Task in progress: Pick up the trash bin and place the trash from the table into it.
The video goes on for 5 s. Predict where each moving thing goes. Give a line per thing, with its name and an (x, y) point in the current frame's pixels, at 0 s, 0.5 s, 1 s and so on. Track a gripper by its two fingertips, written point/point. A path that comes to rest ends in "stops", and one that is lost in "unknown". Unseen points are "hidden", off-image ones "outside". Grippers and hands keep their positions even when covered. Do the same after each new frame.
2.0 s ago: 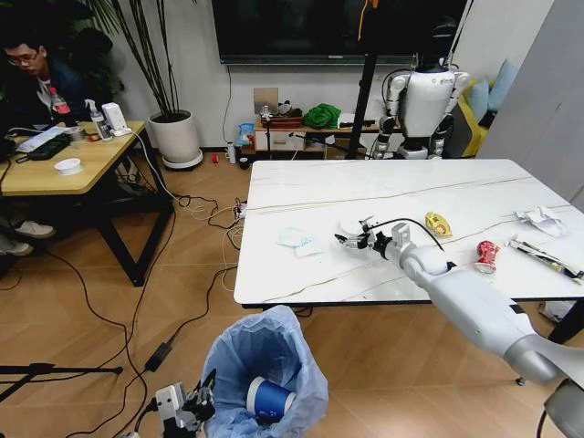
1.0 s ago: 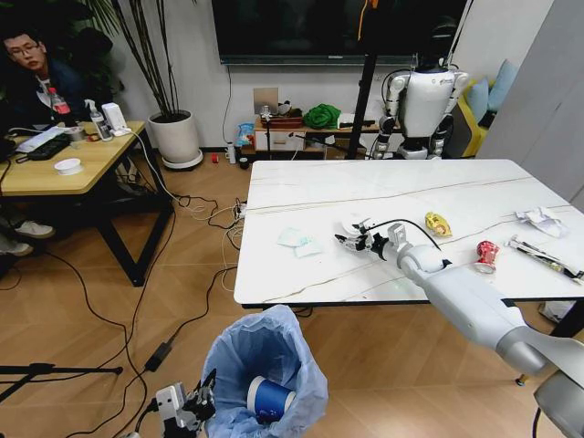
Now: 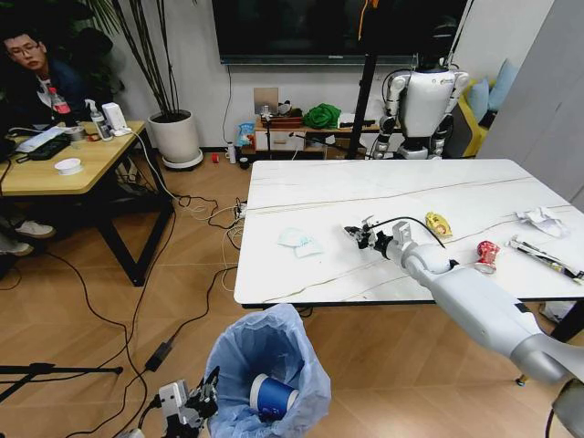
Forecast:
trash bin with blue liner: (267, 374) (277, 373) (280, 373) (287, 378) (289, 375) (291, 373) (296, 375) (284, 376) (272, 374) (262, 372) (260, 370)
blue paper cup: (274, 397) (282, 396) (286, 395) (291, 398) (293, 396) (296, 393) (300, 400) (287, 398) (275, 394) (266, 391) (265, 389)
white plastic lid: (354, 224) (378, 208) (358, 214) (303, 294) (294, 324) (285, 354) (291, 371) (289, 374) (278, 371) (269, 367) (267, 365)
robot's left gripper: (218, 370)/(218, 370) (228, 367)/(228, 367) (229, 367)/(229, 367) (236, 373)/(236, 372) (239, 368)/(239, 368) (241, 368)/(241, 368) (245, 371)/(245, 371) (234, 371)/(234, 371) (212, 364)/(212, 363) stops
robot's right gripper: (346, 228)/(346, 228) (370, 215)/(370, 215) (356, 223)/(356, 223) (305, 295)/(305, 295) (289, 348)/(289, 349) (285, 350)/(283, 364) (306, 280)/(292, 313) (329, 221)/(306, 242) (307, 231)/(284, 248) (321, 231)/(298, 245) (319, 237)/(298, 251)

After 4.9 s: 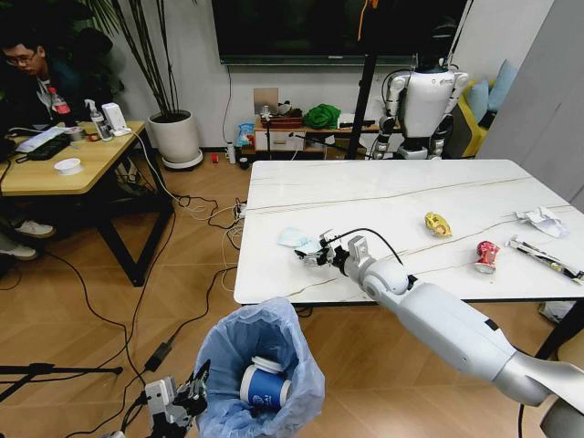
trash bin with blue liner: (260, 370) (259, 370) (258, 369) (258, 370) (261, 372) (273, 372) (281, 372) (282, 371) (281, 369) (280, 368) (277, 365)
blue paper cup: (266, 389) (265, 388) (264, 386) (263, 387) (267, 388) (279, 388) (287, 388) (289, 385) (288, 381) (286, 379) (285, 376)
white plastic lid: (267, 365) (266, 364) (266, 362) (266, 364) (270, 365) (282, 365) (291, 365) (292, 363) (291, 360) (289, 357) (287, 354)
light blue face mask: (300, 242) (299, 242) (296, 240) (303, 232) (314, 220) (327, 216) (320, 240) (280, 296) (270, 318) (282, 312) (287, 312)
robot's left gripper: (209, 364)/(209, 364) (208, 364)/(208, 364) (209, 363)/(209, 363) (209, 361)/(209, 361) (212, 358)/(212, 358) (227, 362)/(228, 362) (238, 357)/(239, 357) (237, 355)/(237, 355) (237, 351)/(237, 351) (234, 350)/(234, 350) (233, 347)/(233, 347)
robot's right gripper: (319, 237)/(297, 250) (314, 242)/(298, 252) (309, 244)/(305, 247) (312, 239)/(312, 239) (322, 225)/(322, 225) (362, 217)/(362, 217) (328, 247)/(328, 247) (290, 296)/(290, 296) (292, 313)/(290, 325) (295, 302)/(290, 341) (297, 317)/(293, 371)

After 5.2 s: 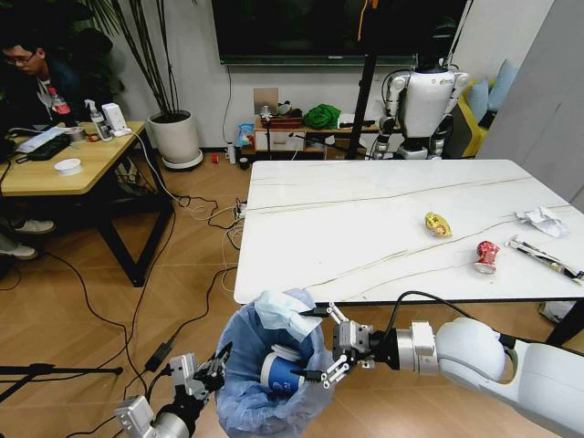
trash bin with blue liner: (276, 364) (271, 362) (266, 362) (258, 363) (249, 364) (251, 368) (252, 371) (254, 374) (258, 375) stops
blue paper cup: (284, 375) (279, 371) (274, 373) (265, 376) (256, 377) (257, 384) (258, 391) (260, 397) (262, 399) stops
light blue face mask: (287, 314) (284, 313) (276, 341) (265, 359) (256, 360) (258, 366) (260, 373) (262, 378) (264, 379) stops
crushed red can: (486, 257) (486, 257) (486, 257) (486, 257) (486, 257) (482, 257) (478, 257) (469, 257) (444, 258) (419, 258) (397, 259)
yellow snack wrapper: (438, 224) (438, 224) (438, 224) (438, 224) (437, 225) (434, 225) (430, 225) (423, 225) (400, 225) (378, 226) (360, 227)
robot's left gripper: (231, 346)/(231, 346) (226, 344)/(226, 344) (222, 342)/(222, 342) (215, 346)/(215, 346) (201, 344)/(202, 344) (198, 346)/(198, 346) (201, 352)/(201, 352) (208, 362)/(209, 362) (211, 362)/(211, 362) stops
robot's right gripper: (299, 319)/(294, 370) (302, 319)/(298, 368) (305, 300)/(299, 350) (383, 202)/(359, 225) (482, 214)/(449, 222) (505, 263)/(470, 269) (494, 285)/(460, 288) (494, 290)/(461, 292) (499, 291)/(465, 293) (501, 290)/(466, 293) (496, 288)/(462, 291)

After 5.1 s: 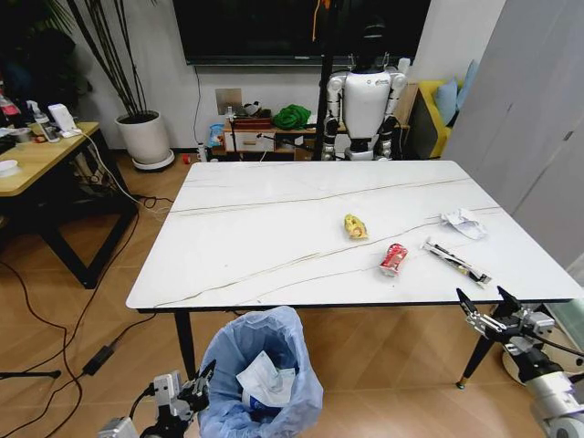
trash bin with blue liner: (261, 376) (255, 377) (249, 379) (243, 378) (241, 377) (241, 377) (240, 376) (248, 375) (258, 374) (270, 373) (275, 375)
blue paper cup: (265, 402) (258, 405) (252, 408) (246, 407) (244, 405) (244, 404) (244, 402) (251, 400) (261, 399) (274, 395) (278, 392)
light blue face mask: (266, 381) (260, 384) (254, 387) (248, 386) (246, 384) (246, 382) (246, 381) (253, 379) (263, 378) (274, 377) (278, 374)
crushed red can: (393, 259) (389, 259) (384, 259) (384, 259) (384, 259) (385, 259) (386, 258) (390, 247) (394, 234) (344, 237) (301, 311)
robot's left gripper: (214, 364)/(214, 364) (209, 366)/(210, 366) (201, 371)/(201, 371) (195, 372)/(195, 372) (193, 369)/(193, 369) (193, 368)/(193, 368) (191, 367)/(192, 367) (193, 366)/(193, 366) (206, 363)/(206, 363) (223, 361)/(223, 361) (228, 358)/(228, 357)
robot's right gripper: (495, 287)/(461, 291) (456, 269)/(425, 277) (411, 263)/(384, 269) (392, 257)/(365, 257) (403, 264)/(373, 260) (399, 266)/(370, 263) (394, 265)/(368, 262) (388, 264)/(374, 263) (396, 245)/(381, 246) (345, 247)/(333, 261) (309, 309)/(305, 336)

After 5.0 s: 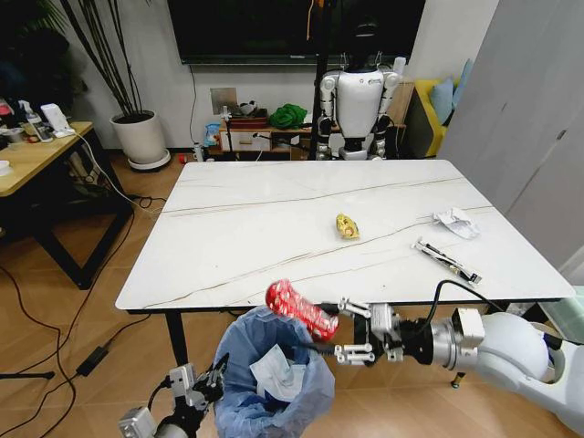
trash bin with blue liner: (275, 375) (282, 375) (289, 375) (291, 373) (289, 373) (275, 377) (267, 375) (261, 373) stops
blue paper cup: (278, 392) (285, 393) (292, 394) (295, 392) (295, 392) (286, 395) (279, 390) (273, 387) stops
light blue face mask: (278, 374) (285, 379) (291, 384) (292, 382) (288, 374) (271, 382) (264, 379) (258, 376) stops
crushed red can: (301, 311) (301, 325) (300, 339) (297, 352) (286, 395) (270, 406) (263, 403) (257, 402) stops
robot's left gripper: (228, 358)/(228, 357) (235, 361)/(235, 361) (244, 363)/(244, 363) (246, 359)/(246, 359) (245, 358)/(245, 358) (229, 369)/(229, 368) (220, 367)/(220, 367) (212, 365)/(212, 365) stops
robot's right gripper: (309, 309)/(305, 336) (303, 329)/(301, 358) (306, 342)/(306, 373) (304, 342)/(303, 372) (310, 326)/(307, 382) (350, 236)/(325, 255) (363, 215)/(336, 223) (361, 223)/(336, 228) (359, 225)/(334, 229) (356, 226)/(337, 229) (348, 228)/(343, 229)

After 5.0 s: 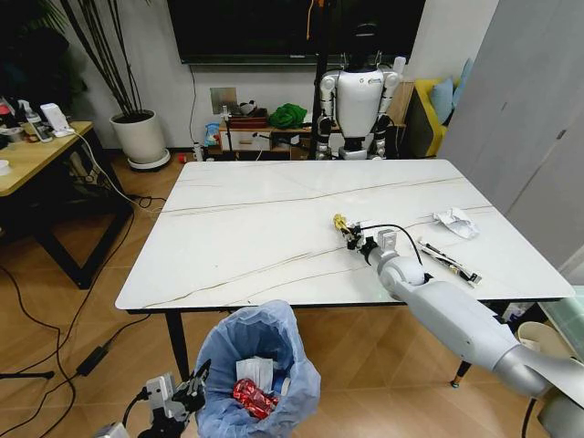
trash bin with blue liner: (257, 371) (271, 374) (278, 374) (279, 371) (280, 371) (278, 370) (275, 369) (273, 369) stops
blue paper cup: (270, 384) (282, 389) (289, 388) (291, 384) (291, 383) (289, 383) (286, 381) stops
light blue face mask: (255, 374) (267, 378) (274, 376) (275, 372) (275, 372) (273, 372) (270, 370) stops
crushed red can: (255, 399) (267, 402) (274, 401) (276, 397) (276, 396) (274, 396) (272, 394) stops
yellow snack wrapper: (344, 224) (342, 220) (304, 246) (268, 307) (263, 367) (270, 398) (270, 401) (268, 401) stops
robot's left gripper: (209, 364)/(209, 364) (220, 366)/(220, 366) (233, 363)/(233, 363) (230, 359)/(230, 359) (232, 360)/(232, 360) (230, 361)/(230, 361) (224, 358)/(224, 358) stops
robot's right gripper: (348, 228)/(343, 229) (341, 225)/(341, 225) (320, 237)/(320, 237) (274, 307)/(274, 308) (266, 360)/(266, 363) (273, 318)/(271, 351) (363, 211)/(340, 235) (480, 233)/(449, 242) (493, 294)/(460, 299) (489, 296)/(457, 300) (485, 297)/(453, 302)

